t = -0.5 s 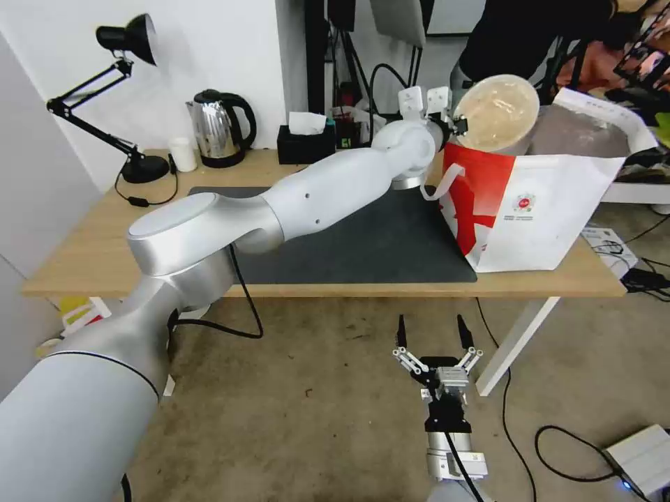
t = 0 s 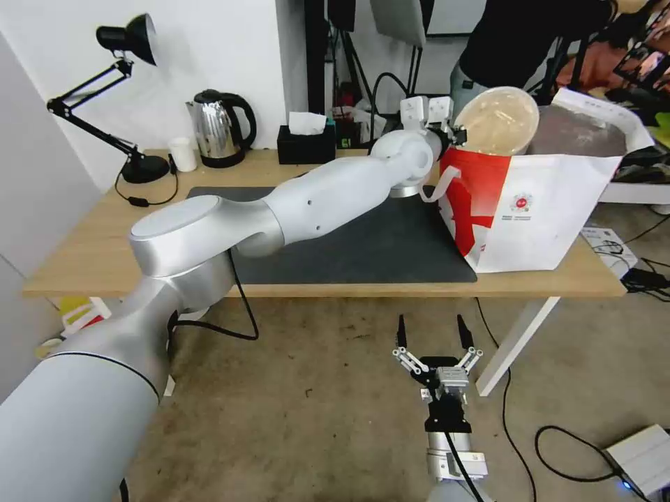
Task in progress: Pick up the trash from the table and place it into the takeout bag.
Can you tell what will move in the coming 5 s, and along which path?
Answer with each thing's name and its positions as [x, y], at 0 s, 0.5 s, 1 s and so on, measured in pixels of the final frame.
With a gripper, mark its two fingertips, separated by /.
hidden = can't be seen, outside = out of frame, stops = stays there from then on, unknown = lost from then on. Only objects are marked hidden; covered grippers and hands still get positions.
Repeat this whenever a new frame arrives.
robot's left gripper: [461, 131]/[462, 131] [466, 139]/[467, 139] [460, 131]/[485, 130] [451, 121]/[501, 118] [405, 39]/[458, 27] [287, 5]/outside [195, 88]/[248, 87] [220, 122]/[274, 125] [183, 144]/[246, 150] [188, 197]/[249, 206] [211, 243]/[270, 249]

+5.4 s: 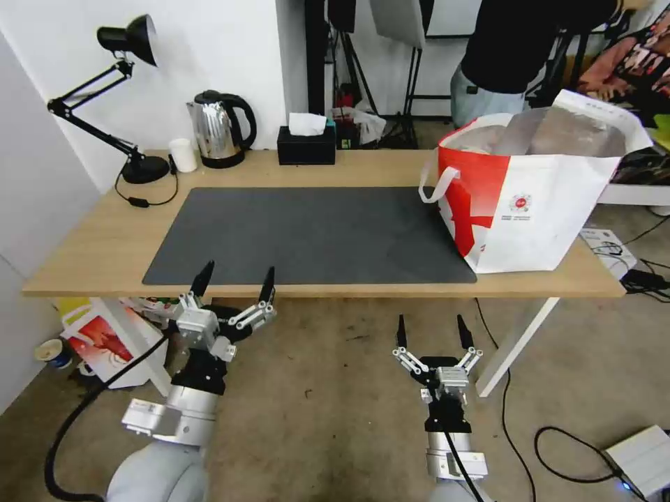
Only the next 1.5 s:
robot's left gripper: [214, 266]/[271, 272] [202, 280]/[260, 287] [213, 299]/[267, 306] [223, 326]/[276, 329]

